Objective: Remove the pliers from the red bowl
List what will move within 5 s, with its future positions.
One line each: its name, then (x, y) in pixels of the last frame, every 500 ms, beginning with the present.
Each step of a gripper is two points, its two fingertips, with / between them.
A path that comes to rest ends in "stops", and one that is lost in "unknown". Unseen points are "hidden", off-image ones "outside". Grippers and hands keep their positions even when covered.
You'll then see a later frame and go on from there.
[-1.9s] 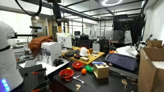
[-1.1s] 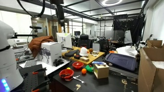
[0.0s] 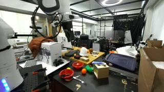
gripper: (73, 44)/(70, 42) (77, 53)/(73, 50) (78, 62)/(75, 58) (75, 68)/(72, 64) (67, 73)/(64, 69) (62, 76)/(58, 71) (61, 74)/(57, 70) (61, 74)/(57, 70) (61, 75)/(56, 72) (64, 75)/(58, 73) (66, 74)/(60, 72)

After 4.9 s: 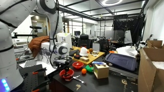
gripper: (66, 74)/(60, 72) (68, 75)/(62, 73) (68, 75)/(61, 73) (67, 75)/(61, 73) (66, 76)/(60, 74) (65, 77)/(59, 74) (65, 77)/(59, 74) (64, 77)/(60, 76) (63, 77)/(61, 76) (64, 76)/(61, 75) (64, 73)/(62, 72)

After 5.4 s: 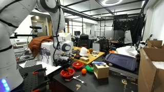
gripper: (65, 71)/(63, 70) (66, 69)/(64, 68) (68, 65)/(65, 64) (71, 59)/(68, 59) (72, 59)/(68, 58) (70, 64)/(66, 61) (67, 69)/(65, 65) (65, 70)/(65, 66) (67, 69)/(68, 65) (70, 70)/(71, 66) (67, 71)/(68, 68)

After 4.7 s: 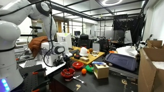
gripper: (69, 71)/(70, 68) (67, 70)/(68, 68) (68, 70)/(69, 67) (67, 71)/(69, 68) (65, 71)/(68, 68) (65, 72)/(67, 68) (65, 73)/(67, 70) (64, 73)/(66, 70) (65, 74)/(67, 71) (66, 75)/(68, 71) (68, 76)/(69, 72)

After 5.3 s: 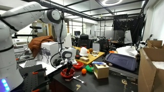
black and red pliers: (66, 73) (66, 73) (66, 73) (66, 73) (67, 70) (70, 66) (75, 64) (80, 64) (84, 67) (86, 73) (88, 77)
gripper: (68, 76)/(69, 72) (67, 76)/(69, 72) (67, 77)/(67, 75) (67, 76)/(67, 75) (67, 72)/(67, 71) (69, 69)/(70, 68) (75, 66)/(75, 66) (80, 66)/(80, 65) (87, 69)/(86, 69) (90, 74)/(90, 73) (89, 79)/(89, 77)

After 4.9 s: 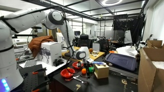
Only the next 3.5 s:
black and red pliers: (88, 77) (89, 78) (91, 78) stops
gripper: (89, 78)/(89, 77) (89, 80)/(88, 76) (85, 74)/(84, 70) (79, 68)/(77, 66) (70, 62)/(68, 61) (65, 52)/(63, 51) (65, 45)/(61, 43) (66, 44)/(62, 42)

